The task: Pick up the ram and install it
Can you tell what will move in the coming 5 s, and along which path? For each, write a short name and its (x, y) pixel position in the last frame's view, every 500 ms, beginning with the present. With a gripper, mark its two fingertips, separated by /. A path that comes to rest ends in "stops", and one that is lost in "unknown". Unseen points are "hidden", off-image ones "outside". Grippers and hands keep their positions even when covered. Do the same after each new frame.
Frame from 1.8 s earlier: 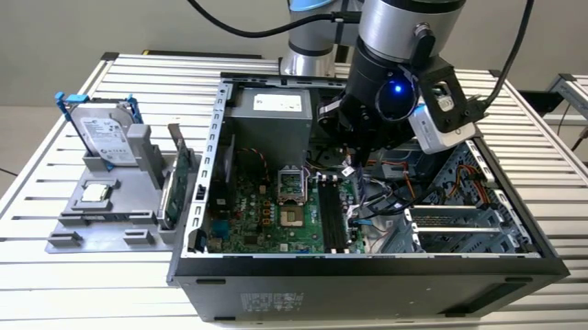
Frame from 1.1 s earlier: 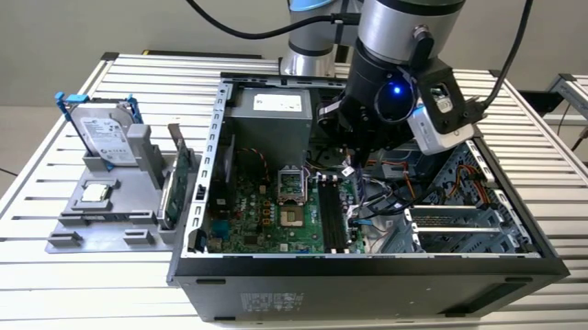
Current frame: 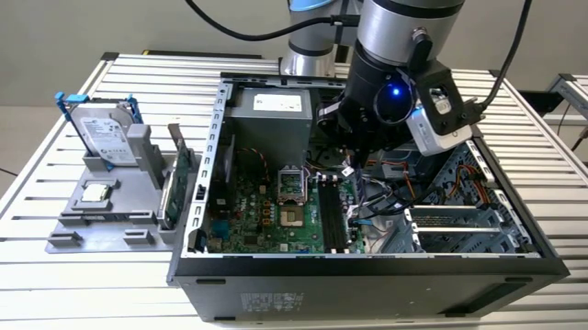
blue RAM stick: (357, 172) (357, 172) (357, 173) (356, 174) (355, 178) (355, 181) (355, 184) (354, 186) stops
gripper: (358, 162)/(358, 162) (358, 162)/(358, 162) (358, 163)/(358, 163) (357, 164)/(357, 164) (356, 167)/(356, 167) (355, 170)/(355, 170) (354, 174)/(354, 174) (354, 177)/(354, 177) stops

